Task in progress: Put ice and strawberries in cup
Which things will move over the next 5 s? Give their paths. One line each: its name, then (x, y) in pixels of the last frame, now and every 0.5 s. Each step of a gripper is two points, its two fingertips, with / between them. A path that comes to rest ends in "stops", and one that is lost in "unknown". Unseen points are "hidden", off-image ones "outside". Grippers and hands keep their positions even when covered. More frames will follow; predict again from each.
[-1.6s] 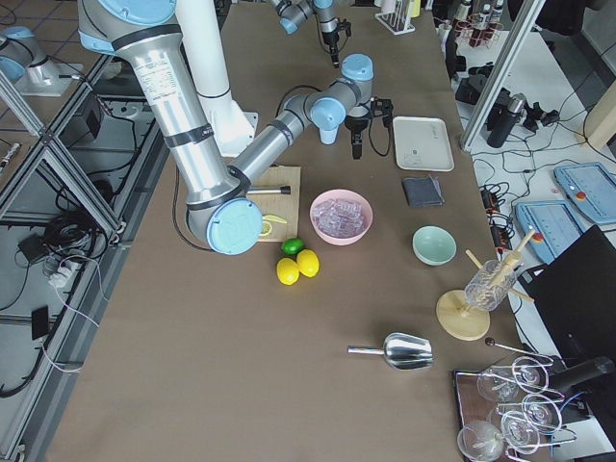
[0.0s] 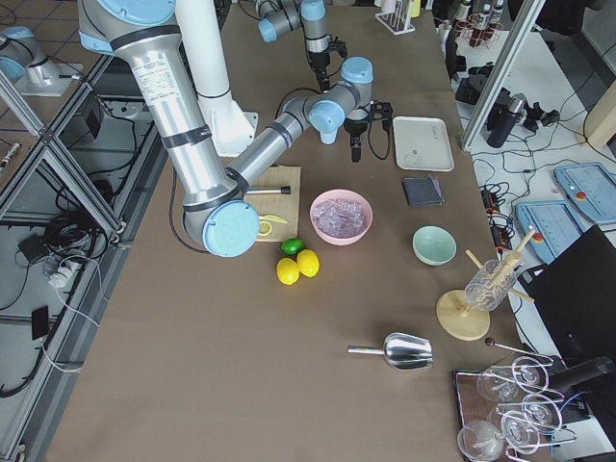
robot's left gripper: (322, 95)/(323, 99) (326, 115)/(328, 119) (326, 120)/(328, 124) (324, 110)/(329, 120) (345, 66)/(348, 78) (364, 17)/(367, 31) outside/(370, 7) outside/(365, 4) outside/(359, 0) outside outside
robot's right gripper: (355, 139)/(355, 161) (355, 139)/(356, 160) (355, 139)/(356, 160) (356, 138)/(356, 160) (360, 158)/(362, 181) (361, 227)/(366, 253) (360, 287)/(364, 319) (357, 299)/(360, 333) stops

